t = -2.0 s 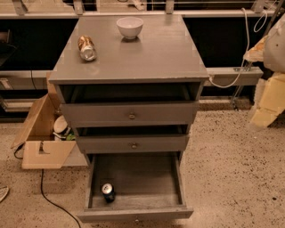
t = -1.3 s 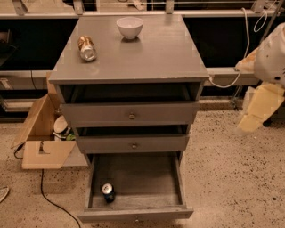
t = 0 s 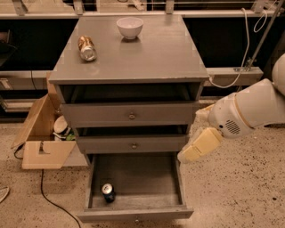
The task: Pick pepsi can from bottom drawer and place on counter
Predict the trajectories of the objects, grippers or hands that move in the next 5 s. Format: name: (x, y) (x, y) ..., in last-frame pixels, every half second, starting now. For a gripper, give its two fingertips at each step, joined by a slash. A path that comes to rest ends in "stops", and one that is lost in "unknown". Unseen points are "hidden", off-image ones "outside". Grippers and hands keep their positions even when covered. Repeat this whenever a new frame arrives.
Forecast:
robot gripper with yellow fingers: (180, 159)/(196, 113) (169, 175)/(185, 132) (161, 184)/(177, 143) (154, 189)/(171, 149) (151, 192)/(167, 154) (150, 196)/(163, 158) (147, 199)/(153, 163) (137, 200)/(142, 167) (133, 199)/(137, 166) (126, 198)/(129, 165) (119, 199)/(121, 166)

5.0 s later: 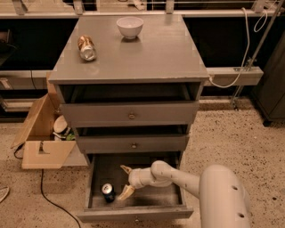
blue pepsi can: (108, 193) (108, 193) (108, 192) (109, 190) (114, 187) (119, 185) (134, 181) (138, 178) (148, 168) (158, 156) (158, 148)
robot gripper with yellow fingers: (119, 199)/(121, 166) (113, 200)/(116, 168) (109, 198)/(112, 171) (108, 195)/(110, 174) (112, 193)/(114, 175) (117, 191)/(118, 175) (132, 187)/(133, 172) (136, 185)/(137, 169) (147, 176)/(149, 158) (157, 166)/(159, 146) (156, 159)/(158, 137)

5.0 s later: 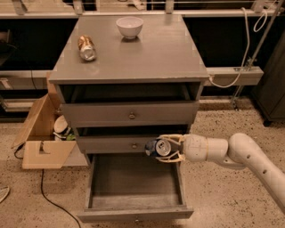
blue pepsi can: (158, 148) (159, 141) (163, 122) (169, 97) (172, 80) (172, 74) (171, 52) (171, 44) (170, 45) (163, 45) (160, 43)
robot gripper with yellow fingers: (156, 159)/(158, 137) (157, 152)/(159, 130) (161, 133)/(163, 110) (166, 108)/(169, 82) (168, 91)/(171, 64) (169, 84)/(173, 57) (167, 60)/(175, 34) (166, 51)/(175, 28) (165, 52)/(174, 29) (157, 47)/(167, 31) (154, 44)/(164, 31)

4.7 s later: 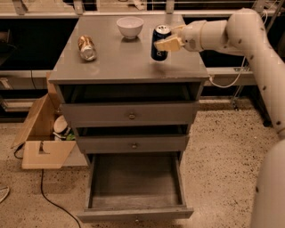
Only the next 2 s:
robot gripper with yellow fingers: (155, 45)/(164, 30) (154, 43)/(163, 31) (151, 42)/(161, 31) stops

